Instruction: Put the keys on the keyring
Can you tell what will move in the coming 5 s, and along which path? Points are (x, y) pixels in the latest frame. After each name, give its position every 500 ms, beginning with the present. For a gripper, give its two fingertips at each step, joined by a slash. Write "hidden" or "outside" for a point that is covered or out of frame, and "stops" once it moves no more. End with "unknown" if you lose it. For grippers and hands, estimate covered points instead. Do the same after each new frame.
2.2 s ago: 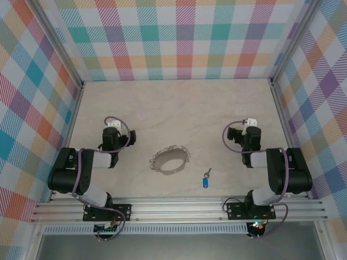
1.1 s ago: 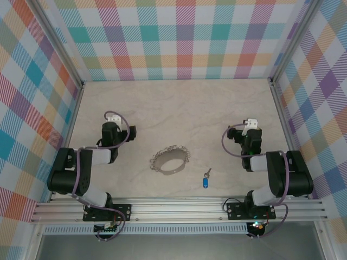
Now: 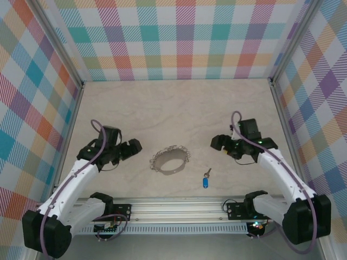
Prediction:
robot's left gripper: (124, 156)/(138, 148) (137, 169)/(152, 163) (146, 168)/(161, 162) (147, 167)/(163, 161) (147, 166)/(163, 161) (152, 150)/(167, 145) (152, 160)/(168, 155) (153, 165)/(169, 160) (155, 160)/(171, 155) (149, 152)/(165, 147) (146, 152)/(162, 146)
robot's right gripper: (212, 145)/(223, 151) (196, 154)/(207, 158) (189, 160)/(198, 162) (182, 159)/(190, 161) (179, 156)/(187, 157) (179, 152)/(187, 153) (186, 162)/(194, 163) (185, 163)/(192, 164) (182, 160)/(188, 161) (184, 160)/(190, 161) (183, 166)/(189, 166)

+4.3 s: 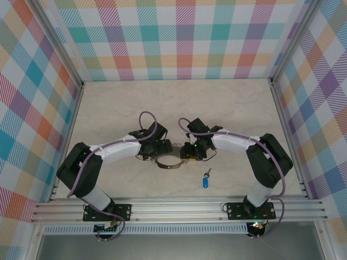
robot's left gripper: (151, 154)/(167, 149) (147, 150)/(164, 145) (145, 153)/(161, 147) stops
robot's right gripper: (182, 159)/(189, 159) (184, 166)/(190, 166) (180, 164)/(186, 165) (178, 161)/(184, 162) (181, 161)/(187, 161) (183, 165)/(189, 165) (180, 162)/(186, 162) stops

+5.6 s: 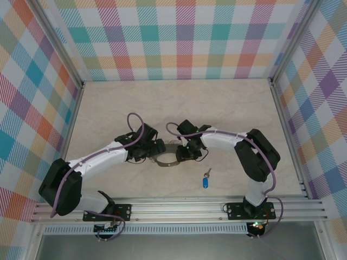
robot's left gripper: (144, 154)/(161, 148) (144, 154)/(161, 148) (144, 154)/(161, 148) (141, 153)/(158, 146) (138, 152)/(155, 145) stops
robot's right gripper: (179, 161)/(185, 160) (180, 159)/(186, 158) (180, 159)/(186, 158) (178, 159)/(184, 158) (179, 161)/(185, 159) (180, 160)/(185, 159) (179, 158)/(186, 156) (179, 158)/(186, 155) (180, 159)/(186, 156) (182, 157)/(185, 155) (179, 153)/(179, 153)

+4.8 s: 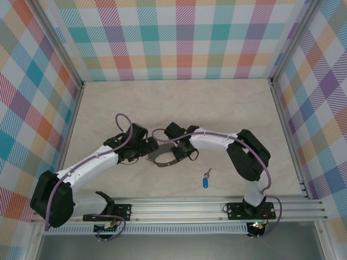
metal oval keyring holder: (165, 154) (160, 148) (158, 129) (156, 113) (159, 111) (158, 104) (157, 101) (156, 105) (157, 108) (158, 111) (159, 114)
robot's left gripper: (137, 153)/(153, 146) (138, 145)/(154, 137) (151, 117)/(160, 112) (159, 102)/(171, 96) (150, 102)/(164, 97) (155, 92)/(163, 89) (163, 80)/(169, 78) (166, 82)/(170, 79) (171, 85)/(175, 83) (174, 91)/(175, 90) (167, 95)/(174, 92)
robot's right gripper: (182, 155)/(182, 155) (170, 142)/(170, 142) (173, 118)/(173, 118) (175, 100)/(175, 100) (176, 101)/(176, 101) (175, 95)/(175, 95) (176, 87)/(176, 87) (175, 89)/(175, 89) (174, 92)/(174, 92) (175, 95)/(175, 95) (176, 99)/(176, 99)

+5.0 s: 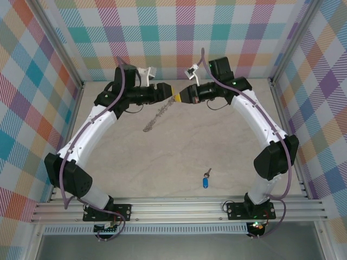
metal oval keyring holder: (159, 114) (156, 128) (153, 143) (159, 151) stops
robot's left gripper: (166, 95)/(174, 92) (144, 98)/(157, 93) (143, 102)/(156, 96) (143, 105)/(156, 98) stops
robot's right gripper: (176, 100)/(176, 100) (173, 117)/(173, 117) (166, 131)/(166, 131) (175, 147)/(178, 146) (174, 143)/(180, 142) (176, 149)/(181, 148) (175, 150)/(180, 149) stops

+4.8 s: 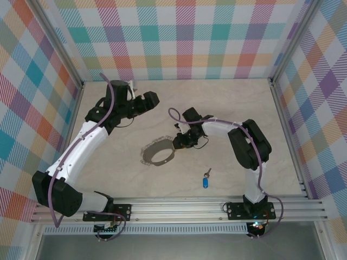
metal oval keyring holder: (158, 151) (158, 151) (158, 151) (159, 148) (165, 136) (172, 117) (172, 110) (172, 108) (171, 105) (172, 107) (173, 111)
robot's left gripper: (145, 106)/(157, 100) (145, 106)/(157, 100) (145, 106)/(157, 100) (145, 106)/(157, 100) (147, 108)/(160, 102) (158, 102)/(166, 98) (169, 89)/(174, 86) (173, 86)/(176, 84) (174, 87)/(176, 86) (174, 90)/(176, 89) (173, 91)/(176, 89)
robot's right gripper: (174, 149)/(177, 148) (175, 149)/(177, 149) (177, 149)/(177, 149) (174, 138)/(174, 138) (172, 125)/(172, 125) (177, 100)/(177, 100) (177, 92)/(177, 92) stops

